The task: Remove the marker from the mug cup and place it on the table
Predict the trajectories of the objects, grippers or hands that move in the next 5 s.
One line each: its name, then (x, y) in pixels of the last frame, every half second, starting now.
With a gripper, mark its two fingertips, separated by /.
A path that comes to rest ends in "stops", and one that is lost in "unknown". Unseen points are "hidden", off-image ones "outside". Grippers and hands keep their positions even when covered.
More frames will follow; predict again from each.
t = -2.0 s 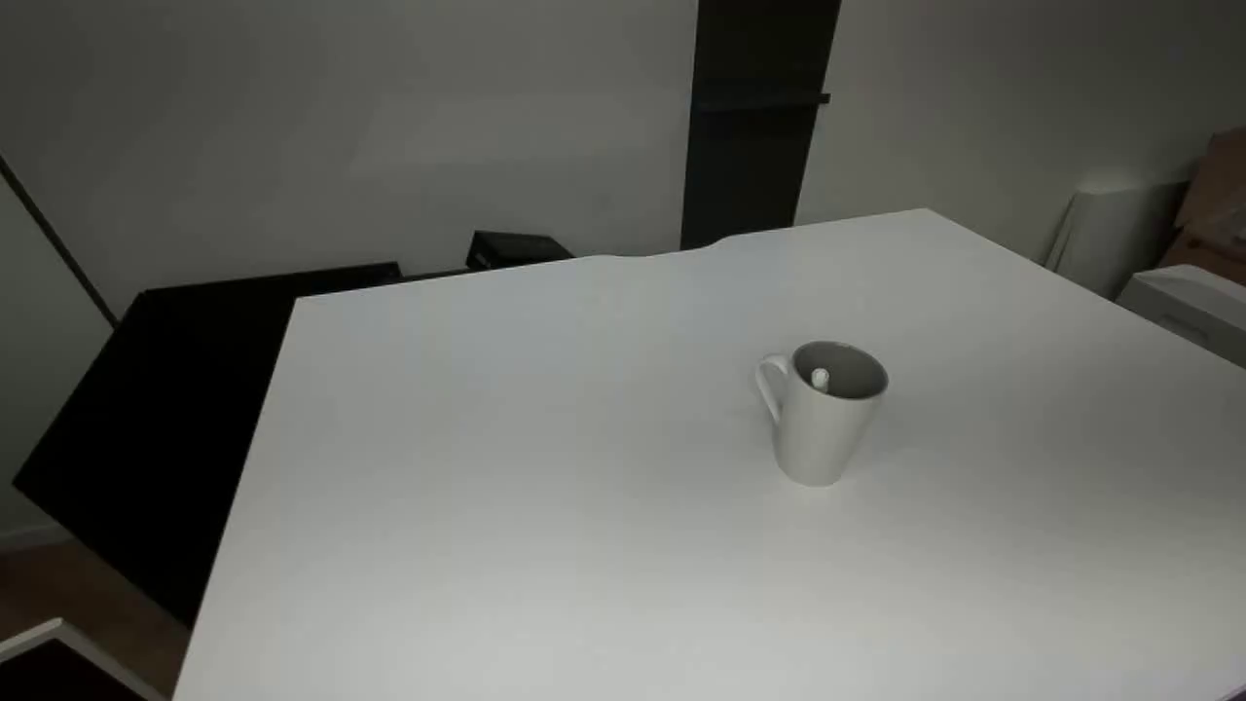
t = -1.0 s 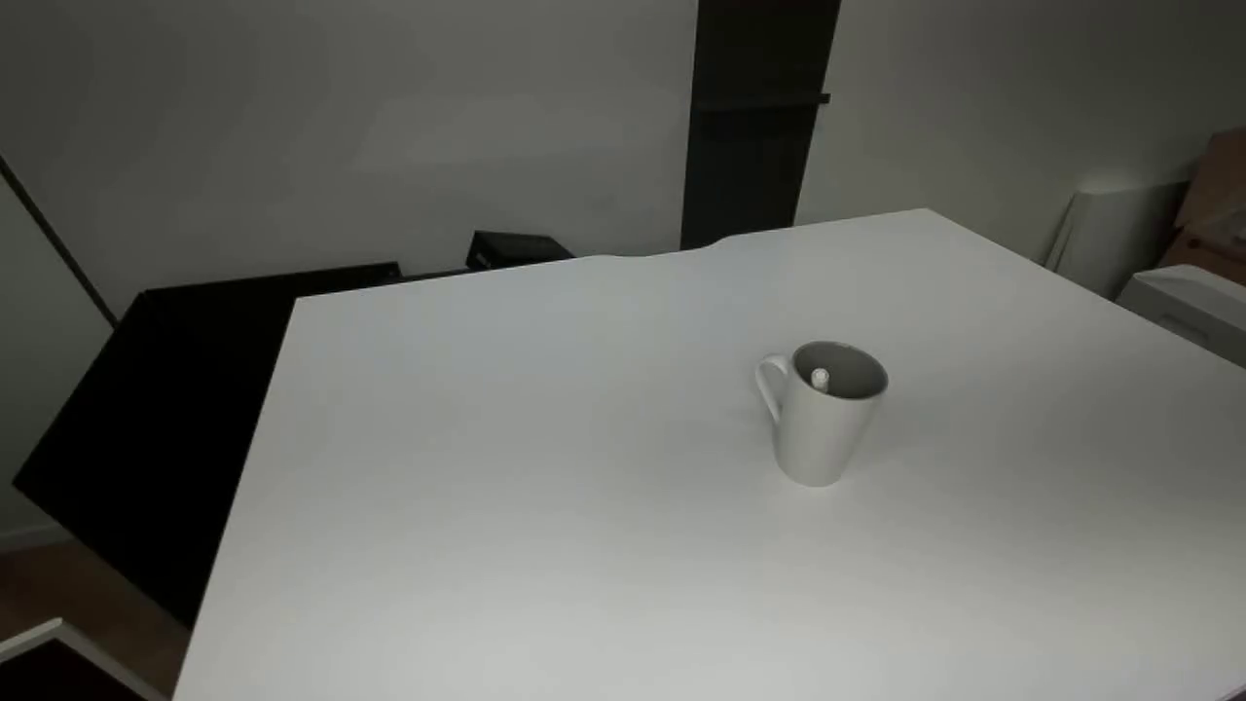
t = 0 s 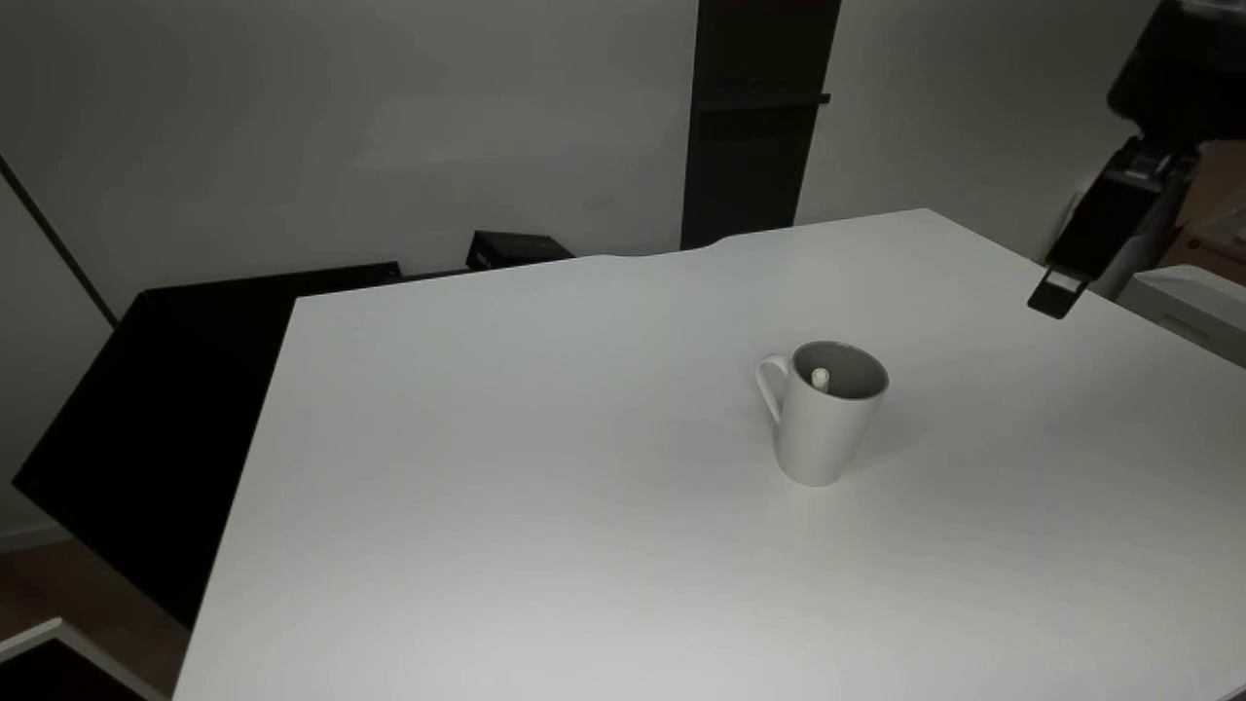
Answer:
gripper: (1091, 249)/(1046, 303) (997, 283)/(960, 343) (945, 308)/(909, 370) (959, 304)/(931, 377) (949, 294)/(925, 375) (886, 309)/(861, 390) (854, 325)/(830, 405) (845, 324)/(820, 403) (844, 317)/(818, 396) (840, 317)/(814, 393) (826, 339)/(812, 380)

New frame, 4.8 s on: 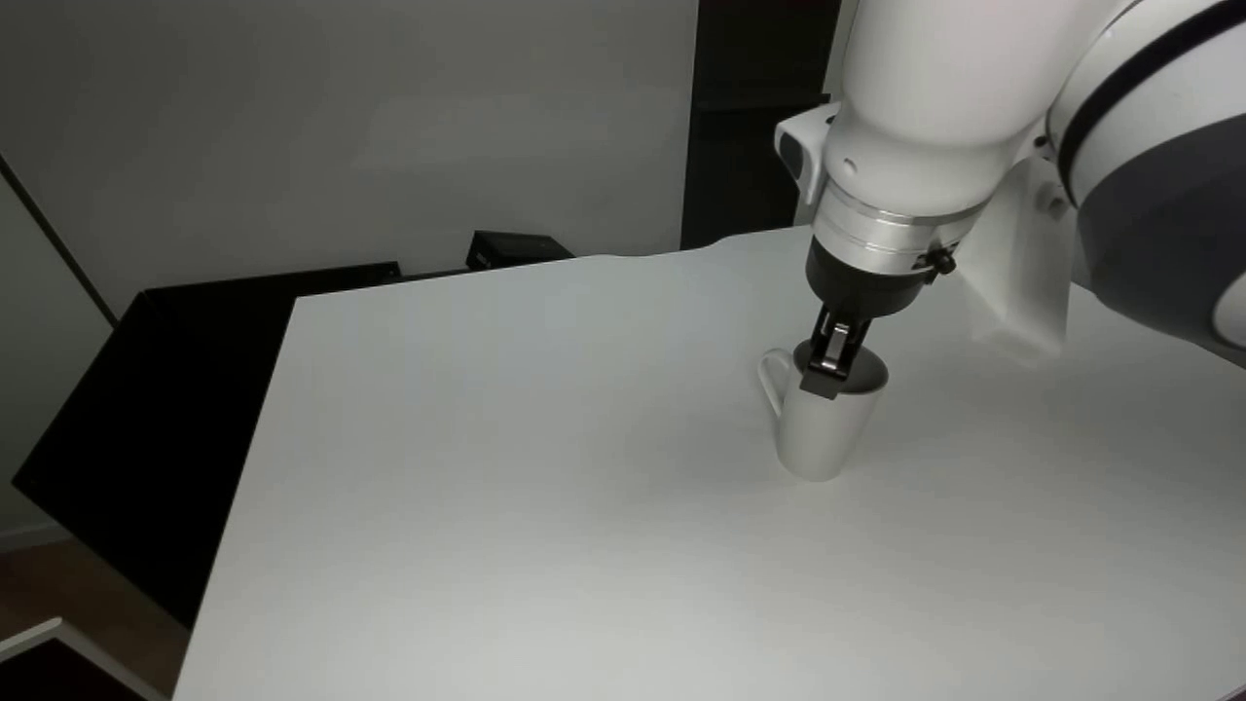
white mug: (825, 407) (827, 402) (831, 398) (838, 377) (839, 369) stops
black marker with white cap: hidden hidden hidden (843, 337) (887, 260) (943, 164) (1069, 251) (1161, 344) (1175, 425) (1159, 462) (1098, 434)
gripper: (831, 330)/(812, 385) (824, 349)/(816, 370) (830, 344)/(821, 365) (848, 279)/(837, 299) (882, 202)/(867, 218) (972, 83)/(954, 98) (1128, 122)/(1108, 136) (1183, 290)/(1168, 298) (1184, 393)/(1170, 397) (1129, 391)/(1115, 396) (1048, 373)/(1034, 381)

